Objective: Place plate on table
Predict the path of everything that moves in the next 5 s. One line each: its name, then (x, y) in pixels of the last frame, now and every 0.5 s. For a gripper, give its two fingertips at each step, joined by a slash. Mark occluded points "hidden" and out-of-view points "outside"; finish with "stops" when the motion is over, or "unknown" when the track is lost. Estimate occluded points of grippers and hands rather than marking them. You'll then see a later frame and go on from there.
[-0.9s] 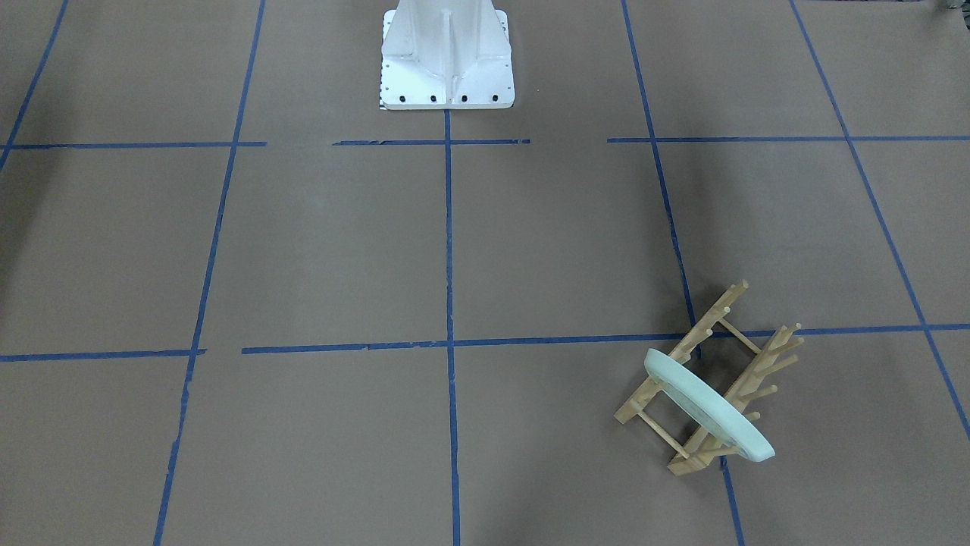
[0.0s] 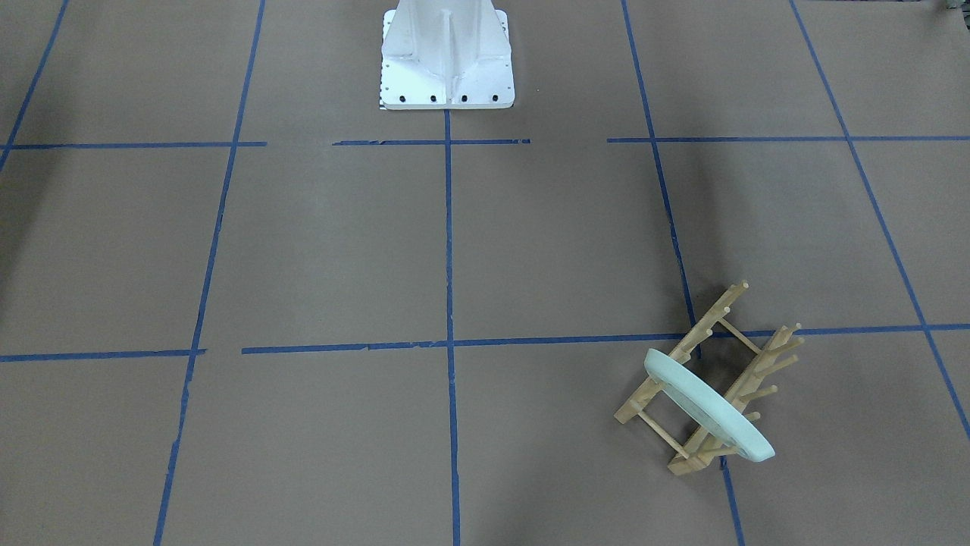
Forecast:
pale green plate: (709, 405) (709, 405) (709, 405) (709, 405) (709, 408) (708, 411) (667, 357) (620, 295) (595, 263) (580, 244) (564, 224)
robot's left gripper: outside outside/(968, 273) (874, 349)/(866, 362) (768, 408)/(772, 437) (729, 412)/(729, 439) (718, 427)/(717, 434) (716, 388)/(716, 388) (635, 308)/(635, 309) (531, 262)/(530, 263) (513, 252)/(512, 253) (542, 259)/(512, 270)

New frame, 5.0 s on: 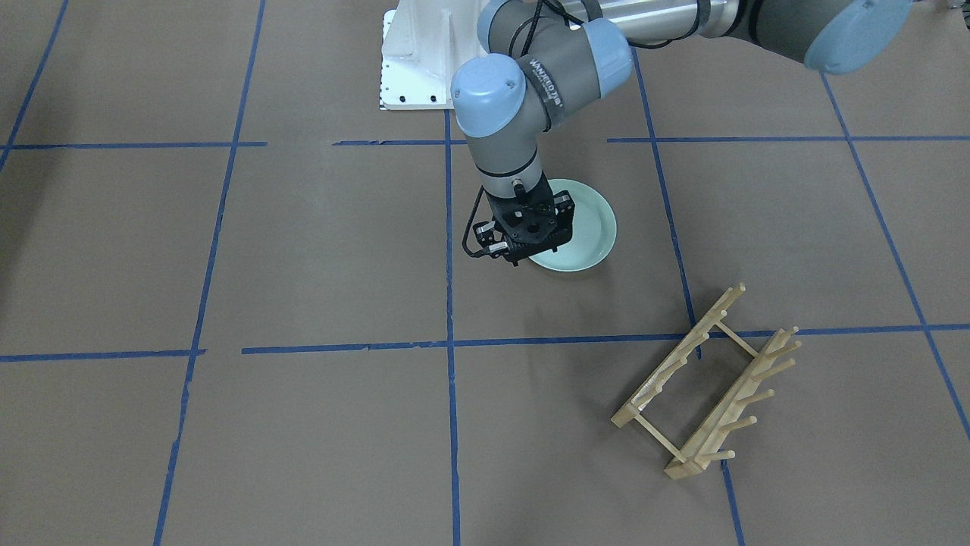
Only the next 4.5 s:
robot's left gripper: (542, 259)/(512, 270) (754, 285)/(682, 294) outside outside outside outside outside outside outside outside

